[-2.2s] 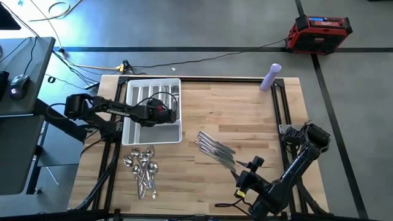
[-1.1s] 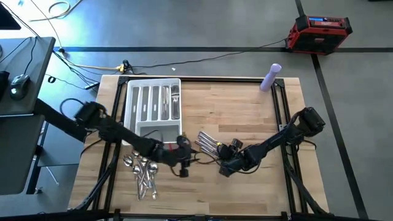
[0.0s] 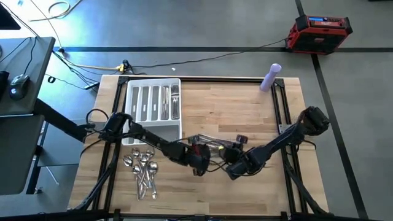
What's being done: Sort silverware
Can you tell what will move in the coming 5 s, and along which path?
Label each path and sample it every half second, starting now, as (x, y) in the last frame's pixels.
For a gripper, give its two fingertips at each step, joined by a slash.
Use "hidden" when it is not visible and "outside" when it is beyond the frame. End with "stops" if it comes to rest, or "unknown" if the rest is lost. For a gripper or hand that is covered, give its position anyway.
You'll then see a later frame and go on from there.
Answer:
silver table knife: (216, 155) (217, 155) (217, 157) (215, 157) (214, 158) (209, 156) (208, 155) hidden hidden (207, 157) (207, 157)
silver table knife: (217, 149) (218, 149) (218, 149) (218, 149) (218, 149) (212, 150) (214, 150) (217, 148) (220, 146) (222, 145) (223, 143)
silver table knife: (218, 146) (219, 146) (219, 146) (219, 146) (219, 146) (216, 148) (217, 147) (220, 145) (222, 143) (224, 141) (225, 140)
silver table knife: (217, 143) (217, 143) (217, 143) (217, 143) (217, 143) (217, 145) (218, 145) (221, 142) (224, 139) (226, 138) (227, 137)
silver table knife: (219, 140) (219, 139) (219, 139) (219, 139) (219, 139) (219, 141) (220, 141) (225, 136) (230, 131) (232, 129) (233, 129)
robot's left gripper: (204, 151)/(205, 156) (198, 155)/(198, 159) (200, 156)/(200, 161) (207, 159)/(208, 161) (208, 153)/(208, 154) (206, 170)/(206, 170) (210, 160)/(210, 160) (214, 160)/(214, 160) (214, 161)/(214, 161) (204, 158)/(204, 162) (202, 158)/(202, 162)
robot's right gripper: (228, 152)/(229, 148) (233, 160)/(236, 156) (229, 162)/(233, 157) (225, 165)/(228, 160) (220, 168)/(222, 162) (219, 164)/(222, 158) (214, 168)/(216, 163) (214, 167)/(216, 162) (216, 162)/(216, 162) stops

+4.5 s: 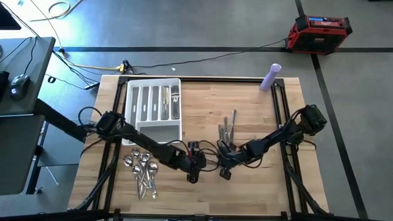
silver table knife: (207, 157) (207, 157) (198, 153) (184, 146) (164, 112) (167, 101) (167, 103) stops
robot's left gripper: (204, 158)/(204, 162) (202, 158)/(202, 162) (201, 160)/(201, 160) (195, 152)/(195, 152) (163, 108)/(163, 108) (165, 107)/(165, 107) (165, 112)/(167, 113) (169, 112)/(173, 115) (184, 124)/(186, 127) stops
robot's right gripper: (218, 163)/(218, 163) (217, 162)/(217, 162) (218, 165)/(219, 160) (230, 150)/(234, 140) (231, 146)/(236, 137) (230, 146)/(235, 137) (230, 147)/(235, 138) (234, 146)/(239, 139) (233, 134)/(240, 129) (229, 131)/(235, 126) (234, 130)/(234, 129)

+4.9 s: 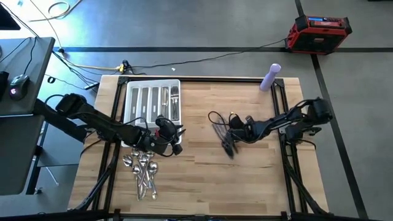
silver table knife: (222, 142) (222, 144) (221, 146) (219, 152) (213, 163) (213, 166) (214, 166) (214, 165) (214, 163) (212, 163) (211, 162)
robot's left gripper: (184, 126)/(186, 129) (184, 127)/(186, 130) (198, 146)/(199, 149) (204, 145)/(205, 148) (204, 156)/(204, 160) (208, 153)/(208, 156) (200, 161)/(200, 161) (201, 167)/(201, 167) (202, 164)/(202, 164) (206, 165)/(206, 165) (207, 165)/(207, 166)
robot's right gripper: (234, 129)/(234, 129) (230, 134)/(230, 134) (223, 147)/(223, 146) (217, 150)/(217, 148) (214, 160)/(214, 159) (217, 183)/(217, 182) (221, 170)/(221, 169) (226, 168)/(227, 163) (223, 166)/(226, 161) (219, 168)/(221, 163) (216, 165)/(218, 160)

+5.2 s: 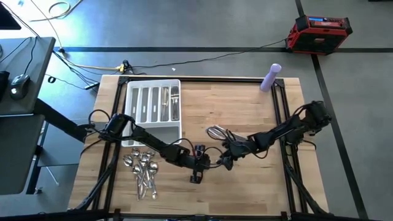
robot's left gripper: (207, 165)/(207, 166) (211, 162)/(211, 162) (214, 156)/(214, 157) (213, 164)/(213, 164) (213, 168)/(213, 168) (212, 170)/(212, 170) (208, 171)/(208, 171) (215, 166)/(215, 166) (217, 163)/(217, 163) (217, 163)/(217, 163) (204, 162)/(204, 168)
robot's right gripper: (218, 162)/(221, 157) (214, 168)/(216, 163) (212, 169)/(214, 164) (212, 168)/(215, 163) (213, 169)/(215, 164) (213, 167)/(216, 162) (212, 170)/(215, 165) (212, 173)/(213, 168) (219, 171)/(219, 167) (222, 169)/(222, 169) (221, 166)/(221, 166)

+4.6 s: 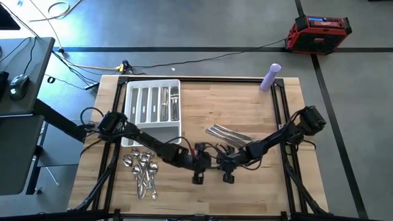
silver table knife: hidden hidden hidden (187, 147) (173, 128) (165, 110) (168, 101) (166, 103) stops
silver table knife: (225, 139) (225, 139) (225, 139) (225, 139) (225, 139) (225, 139) (225, 139) (225, 139) (225, 139) (223, 144) (221, 152)
robot's left gripper: (212, 163)/(212, 164) (204, 163)/(203, 169) (203, 165)/(203, 166) (203, 157)/(203, 157) (176, 117)/(176, 117) (164, 107)/(164, 107) (167, 110)/(168, 110) (166, 109)/(170, 110) (174, 114)/(177, 117) (191, 126)/(191, 127) (195, 140)/(195, 141)
robot's right gripper: (222, 169)/(222, 169) (221, 165)/(222, 165) (221, 166)/(221, 164) (224, 151)/(227, 143) (235, 152)/(238, 147) (234, 150)/(237, 145) (234, 151)/(237, 145) (233, 151)/(237, 146) (235, 144)/(238, 139) (230, 142)/(230, 141) (223, 158)/(223, 158)

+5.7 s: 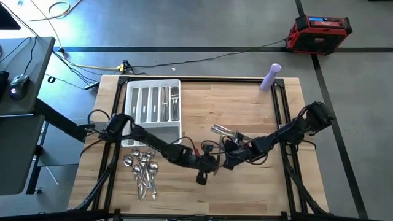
silver table knife: (219, 155) (215, 157) (209, 159) (201, 160) (198, 162) (202, 164) (204, 166) hidden (205, 166) stops
robot's left gripper: (218, 166)/(218, 166) (215, 172)/(215, 173) (193, 174)/(193, 174) (204, 179)/(204, 179) (202, 175)/(202, 175) (209, 171)/(209, 171) (211, 169)/(211, 169) (211, 169)/(211, 169) (209, 174)/(208, 175) (192, 168)/(193, 172) (192, 172)/(192, 172)
robot's right gripper: (222, 150)/(222, 150) (223, 149)/(223, 149) (214, 152)/(214, 152) (211, 159)/(211, 159) (212, 169)/(213, 165) (207, 177)/(208, 171) (211, 178)/(212, 171) (215, 174)/(214, 172) (215, 172)/(215, 172) (215, 172)/(215, 172) (218, 173)/(217, 169)

